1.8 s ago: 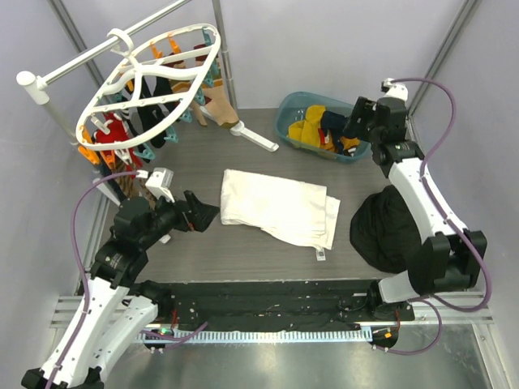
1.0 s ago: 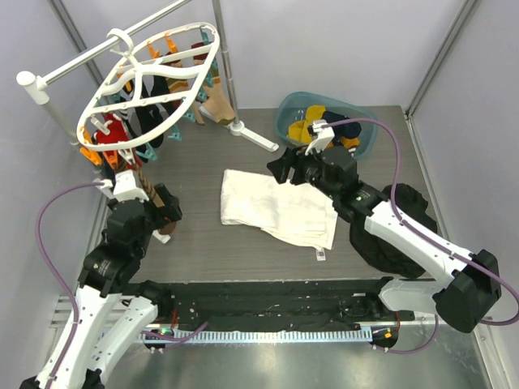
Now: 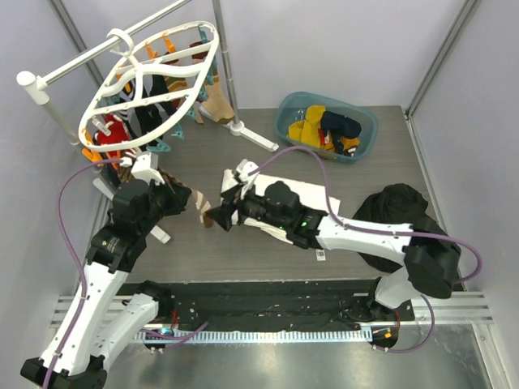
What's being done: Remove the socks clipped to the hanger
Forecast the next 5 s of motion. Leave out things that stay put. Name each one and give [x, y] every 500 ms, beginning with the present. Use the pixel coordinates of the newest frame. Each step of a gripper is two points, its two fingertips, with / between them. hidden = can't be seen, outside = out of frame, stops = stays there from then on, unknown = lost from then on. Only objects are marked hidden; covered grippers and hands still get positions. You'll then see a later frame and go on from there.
brown striped sock: [178, 188] [185, 183] [183, 183] [182, 185] [173, 192] [167, 194] [161, 194] [159, 195] [168, 205] [205, 222] [233, 174]
brown striped sock: [127, 177] hidden hidden [135, 193] [138, 194] [137, 195] [136, 196] [135, 196] [135, 195] [136, 193] [141, 193]
robot's left gripper: [188, 189]/[188, 189] [190, 193]/[199, 191] [144, 186]/[161, 180] [121, 174]/[141, 165] [127, 169]/[146, 164] [108, 164]/[122, 157] [118, 160]/[133, 154] [114, 157]/[132, 150] [119, 151]/[128, 148] [130, 150]/[132, 149] [125, 169]/[154, 162]
robot's right gripper: [208, 210]/[223, 193] [204, 186]/[204, 186] [203, 183]/[203, 182] [200, 187]/[200, 186] [188, 195]/[188, 195] [186, 198]/[186, 197] [187, 188]/[187, 187] [187, 189]/[187, 188] [185, 193]/[185, 193] [187, 193]/[187, 193] [246, 153]/[246, 153]

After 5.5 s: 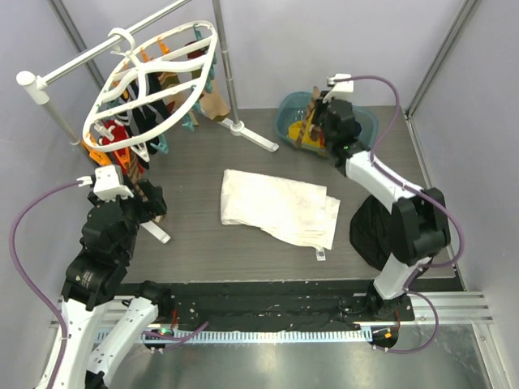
brown striped sock: [310, 117] [323, 127] [319, 128] stops
brown striped sock: [141, 188] [137, 186] [135, 185] [135, 188] hidden [154, 186] [161, 182] [163, 179] [166, 176] stops
robot's left gripper: [129, 193]/[159, 186] [131, 198]/[161, 191] [124, 199]/[154, 189] [115, 197]/[145, 184] [121, 190]/[146, 181] [147, 181]/[148, 181] [167, 180]/[167, 180] [167, 182]/[174, 180] [127, 182]/[146, 174] [103, 175]/[122, 166] [116, 166]/[133, 159]
robot's right gripper: [318, 103]/[319, 103] [329, 117]/[341, 120] [331, 97]/[350, 102] [302, 123]/[321, 124] [273, 147]/[291, 143] [258, 160]/[274, 153] [191, 197]/[206, 178] [176, 182]/[176, 182] [179, 178]/[180, 178] stops

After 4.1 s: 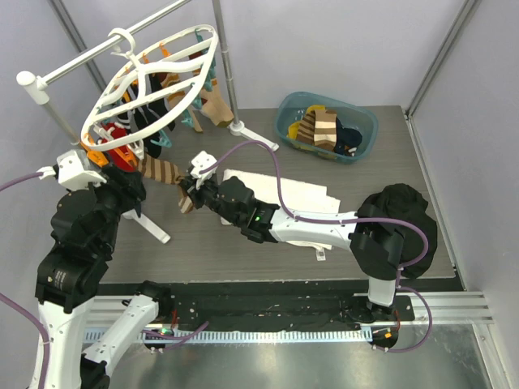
brown striped sock: [166, 176] [167, 176] [168, 177] [169, 177] [174, 182] [193, 192] [226, 182] [282, 139] [314, 111] [326, 113] [332, 119]
robot's left gripper: [119, 180]/[138, 171] [107, 173]/[124, 164] [117, 164]/[134, 157] [123, 157]/[140, 151] [130, 152]/[133, 151] [129, 153]/[136, 150] [116, 178]/[150, 171] [176, 202]/[201, 210] [190, 209]/[212, 214] [203, 211]/[224, 215] [202, 211]/[223, 216]
robot's right gripper: [180, 179]/[180, 178] [182, 179]/[182, 178] [182, 179]/[182, 179] [182, 179]/[182, 179] [182, 180]/[182, 179] [186, 181]/[186, 181] [228, 171]/[228, 171] [297, 132]/[297, 132] [323, 90]/[324, 90] [346, 116]/[355, 121] [349, 114]/[373, 125]

